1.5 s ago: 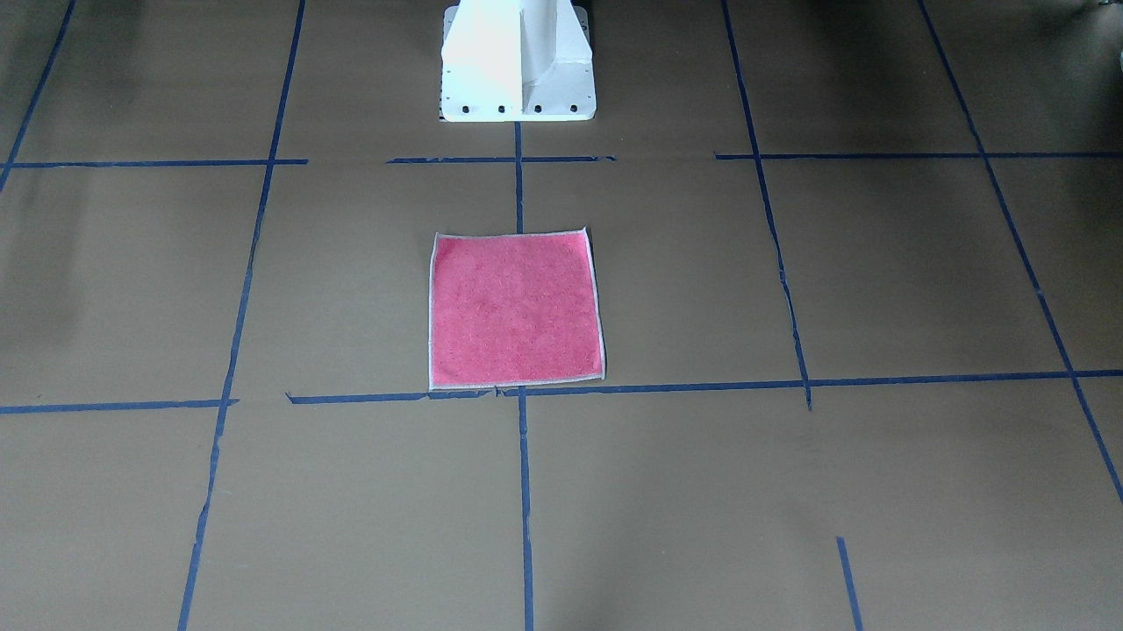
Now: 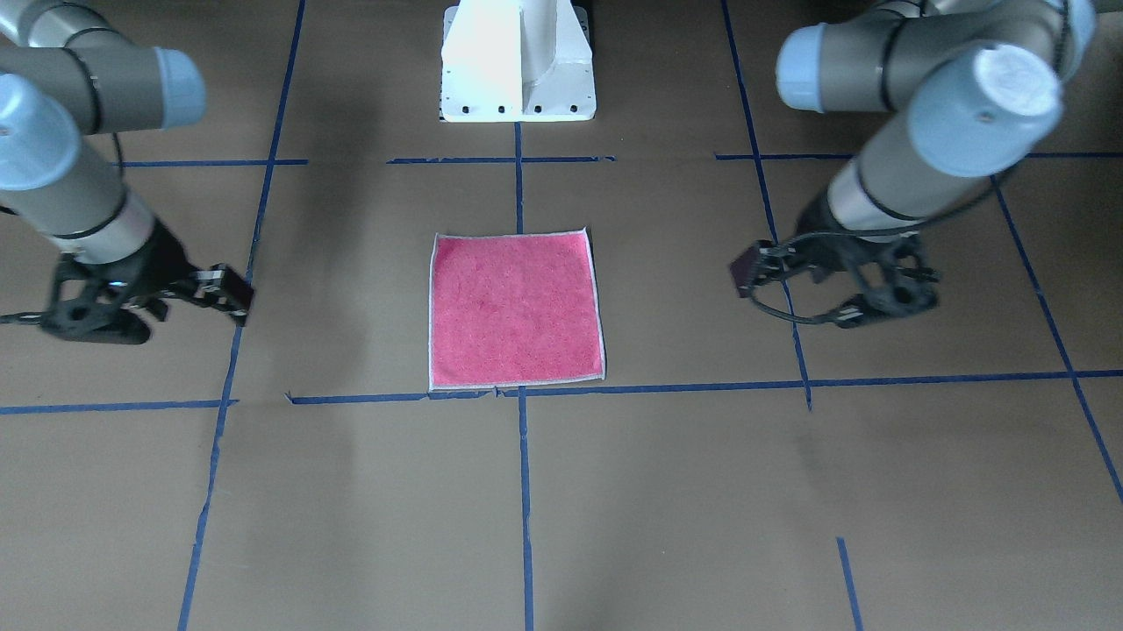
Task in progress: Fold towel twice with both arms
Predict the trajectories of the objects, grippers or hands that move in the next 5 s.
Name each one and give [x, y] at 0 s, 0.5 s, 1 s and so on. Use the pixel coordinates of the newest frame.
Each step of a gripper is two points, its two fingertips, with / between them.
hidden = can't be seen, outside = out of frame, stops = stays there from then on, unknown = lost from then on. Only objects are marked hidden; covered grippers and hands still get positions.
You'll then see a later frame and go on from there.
robot's left gripper: [812, 279]/[744, 291] [671, 237]/[608, 258] [618, 205]/[566, 236] [603, 196]/[557, 229] [610, 207]/[566, 240] [611, 209]/[567, 241] [612, 215]/[568, 247] [608, 219]/[564, 249] [608, 218]/[565, 246] [602, 222]/[568, 244] [592, 227]/[572, 240]
robot's right gripper: [241, 320]/[167, 316] [371, 271]/[307, 261] [418, 225]/[358, 213] [444, 208]/[387, 194] [454, 227]/[397, 211] [439, 260]/[384, 241] [449, 266]/[395, 248] [452, 261]/[398, 245] stops

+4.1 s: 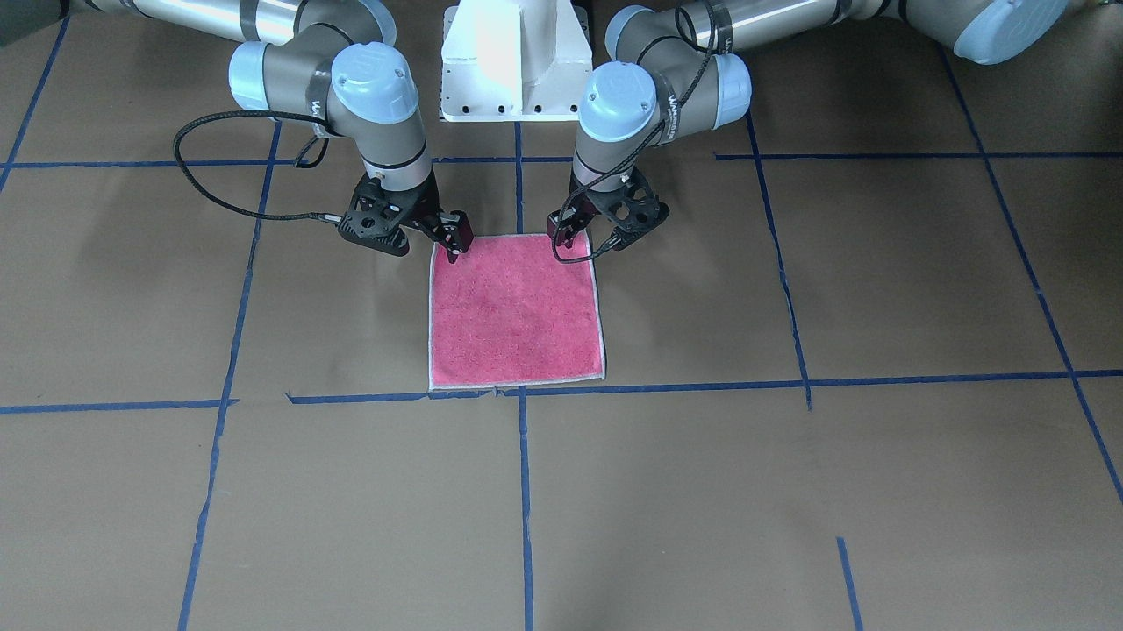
robot's left gripper: [607, 219]/[566, 245] [600, 224]/[569, 243] [592, 227]/[572, 240] [592, 230]/[574, 241] [588, 231]/[576, 239] stops

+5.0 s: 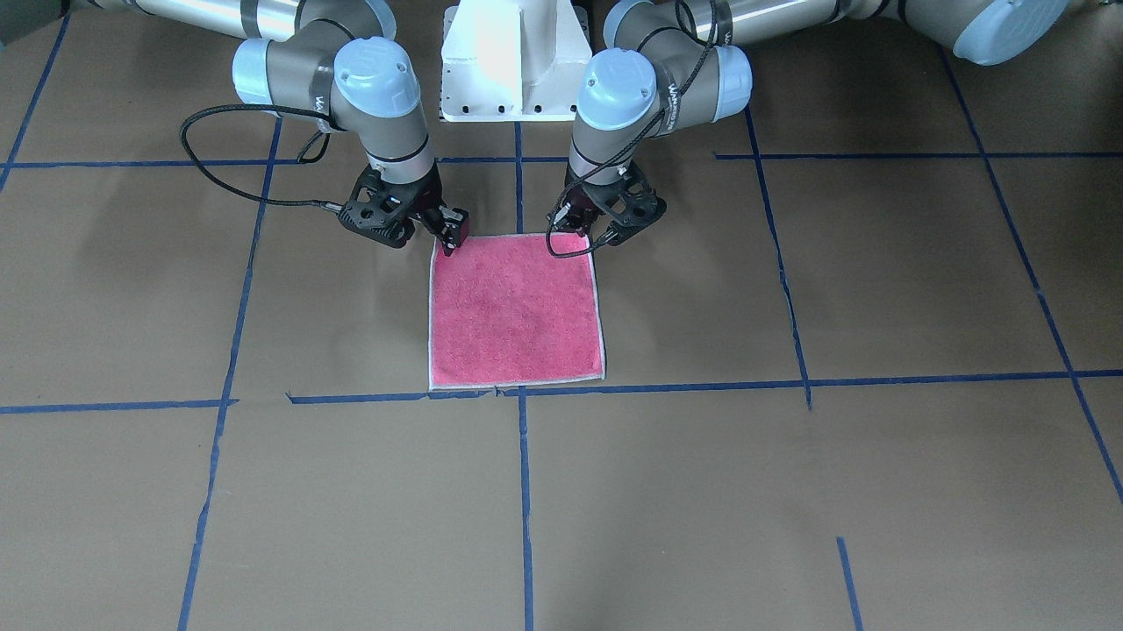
pink and grey towel: [514, 308] [514, 308] [514, 308] [514, 309] [513, 311] [513, 312] [512, 314] [513, 319] [514, 323] [514, 328] [514, 332]
robot's left gripper: [581, 234]/[580, 234] [580, 234]/[579, 234] [580, 233]/[579, 234] [579, 234]/[579, 234] [579, 234]/[579, 234] [582, 240]/[582, 240] [582, 249]/[582, 249] [585, 252]/[585, 252] [580, 257]/[580, 257] [576, 264]/[575, 264] [573, 284]/[572, 285]
robot's right gripper: [450, 252]/[413, 238] [445, 249]/[425, 241] [445, 246]/[428, 239] [439, 242]/[434, 239] [438, 239]/[438, 239] [433, 243]/[433, 243] [428, 247]/[427, 247] [426, 249]/[426, 249] [434, 255]/[434, 255] [448, 268]/[448, 268] [432, 284]/[432, 284]

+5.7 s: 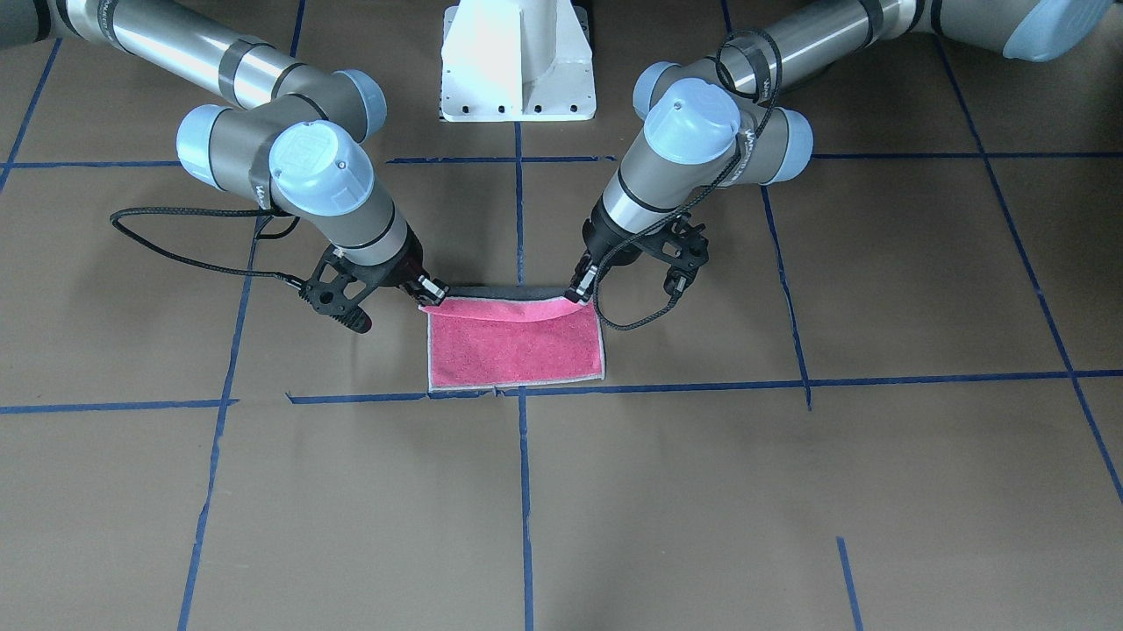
robot's left gripper: [571, 300]/[570, 300] [585, 319]/[585, 319] [590, 329]/[589, 330] [587, 332]/[587, 333] [588, 335]/[588, 335] [593, 341]/[593, 341] [599, 331]/[593, 355] [622, 322]/[608, 369] [669, 308]/[638, 343] [657, 297]/[615, 319] [631, 292]/[585, 305]
robot's right gripper: [426, 301]/[426, 301] [416, 310]/[416, 310] [422, 320]/[422, 320] [433, 325]/[433, 325] [429, 328]/[428, 328] [427, 331]/[426, 331] [429, 342]/[416, 333] [423, 370]/[376, 338] [359, 370]/[305, 342] [285, 361]/[224, 346] [274, 360]/[212, 347]

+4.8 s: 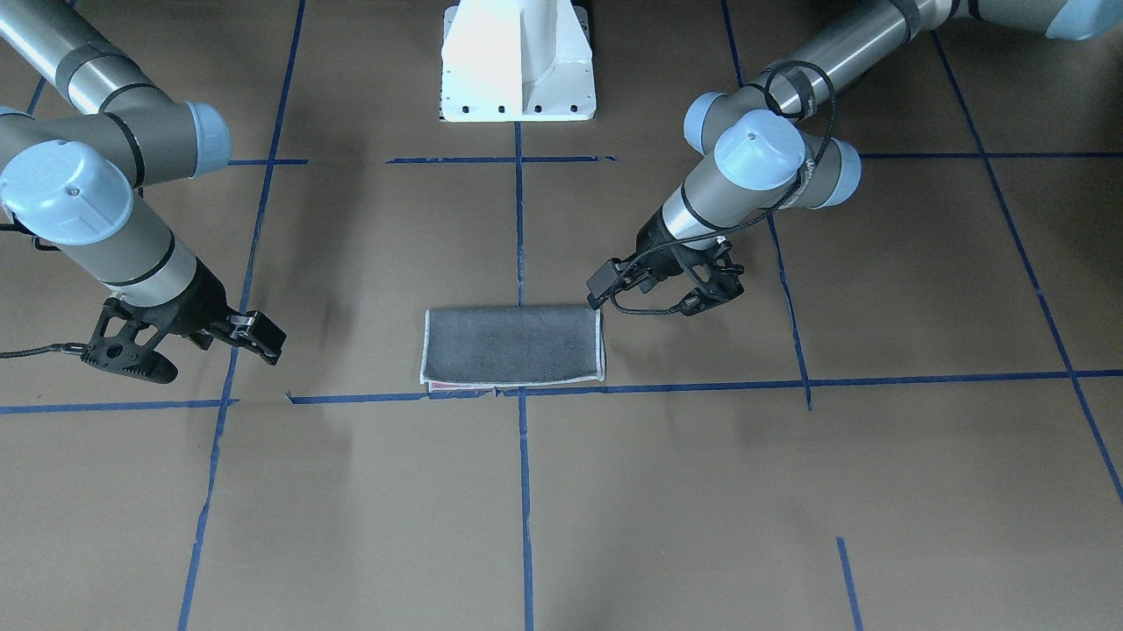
robot's left gripper: [638, 292]/[593, 306] [615, 297]/[584, 305] [613, 303]/[588, 310] [606, 311]/[581, 319] [603, 313]/[581, 319] [601, 313]/[583, 319] [598, 310]/[580, 316] [591, 312]/[586, 314] [589, 314]/[589, 314] [566, 313]/[565, 313] [529, 305]/[529, 305]

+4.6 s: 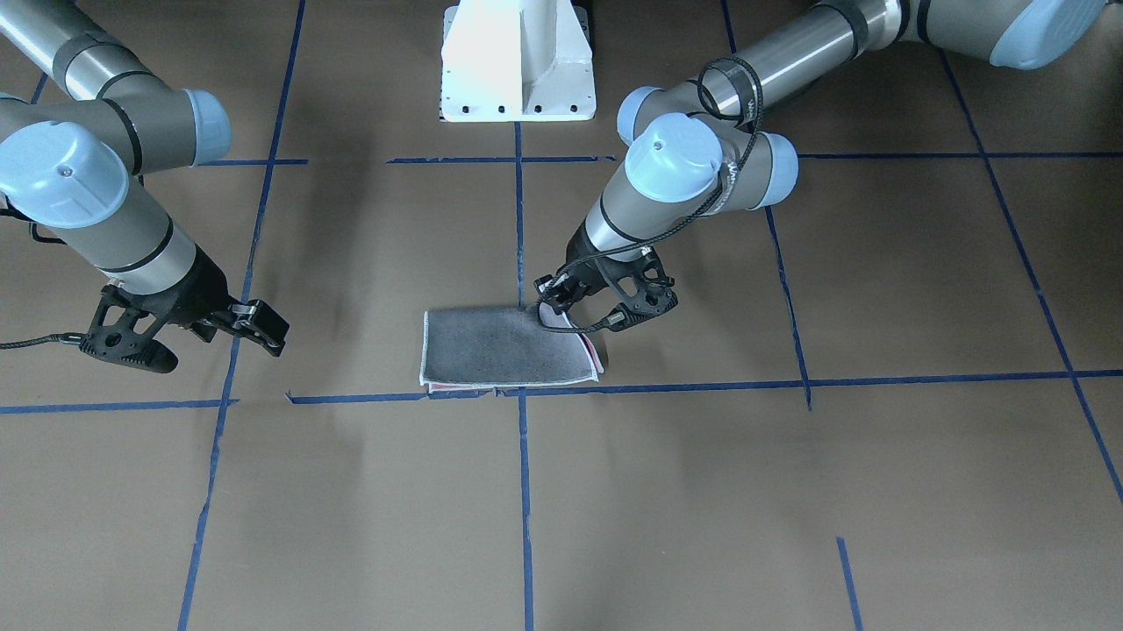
pink and grey towel: [507, 347] [493, 347] [484, 349] [476, 350] stops
robot's left gripper: [557, 311]/[556, 311] [523, 304]/[523, 304] [492, 324]/[492, 324] [461, 329]/[460, 329] [447, 321]/[446, 321] [433, 317]/[432, 317] [428, 315]/[427, 315] [436, 313]/[409, 311] [442, 298]/[372, 288] [593, 290]/[518, 274] [833, 307]/[754, 283]
robot's right gripper: [278, 351]/[215, 339] [266, 348]/[203, 334] [219, 327]/[155, 316] [196, 321]/[131, 310] [183, 311]/[118, 301] [174, 294]/[109, 284] [172, 293]/[107, 283] [171, 293]/[106, 283] [172, 297]/[106, 287] [146, 308]/[77, 299] [53, 298]/outside

